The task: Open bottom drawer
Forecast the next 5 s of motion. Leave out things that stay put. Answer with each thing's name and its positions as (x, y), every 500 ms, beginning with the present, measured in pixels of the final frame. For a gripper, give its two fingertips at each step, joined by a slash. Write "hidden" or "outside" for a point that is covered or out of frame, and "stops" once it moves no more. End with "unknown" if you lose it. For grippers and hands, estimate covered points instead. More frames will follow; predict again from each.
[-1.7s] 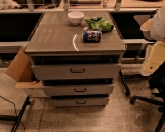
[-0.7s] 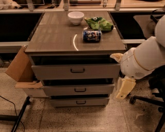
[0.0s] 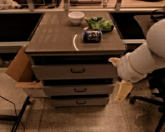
robot gripper with yellow fingers: (109, 60)/(116, 102) (104, 75)/(111, 114) (100, 84)/(108, 121) (97, 90)/(105, 124) (93, 94)/(102, 125) (90, 97)/(99, 127) (87, 101)/(96, 129) (84, 102)/(93, 128) (81, 104)/(89, 128) (83, 103)/(91, 127) (87, 102)/(93, 125)

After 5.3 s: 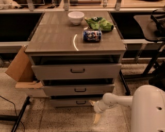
robot gripper with yellow fingers: (89, 101)/(95, 123) (89, 100)/(94, 122) (88, 99)/(95, 120) (88, 97)/(95, 117) (89, 95)/(95, 115) (89, 95)/(94, 115) (90, 96)/(93, 114) (90, 97)/(92, 109) (90, 99)/(91, 107) (90, 100)/(91, 107) (90, 102)/(91, 106)

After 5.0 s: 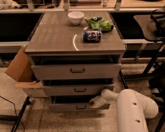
gray drawer with black handle: (79, 103) (79, 103) (79, 103) (79, 103) (79, 103) (79, 104) (80, 106) (80, 109) stops
robot gripper with yellow fingers: (90, 102)/(91, 106) (90, 101)/(92, 111) (90, 98)/(94, 115) (91, 98)/(96, 118) (94, 100)/(99, 120) (95, 102)/(97, 118) (94, 106)/(96, 114) (95, 113)/(97, 119) (96, 113)/(96, 118) (95, 115)/(96, 120) (95, 116)/(96, 121)

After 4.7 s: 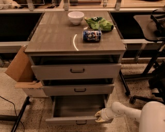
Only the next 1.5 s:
robot gripper with yellow fingers: (95, 116)/(96, 121) (95, 116)/(96, 121) (96, 112)/(98, 124) (97, 107)/(101, 128)

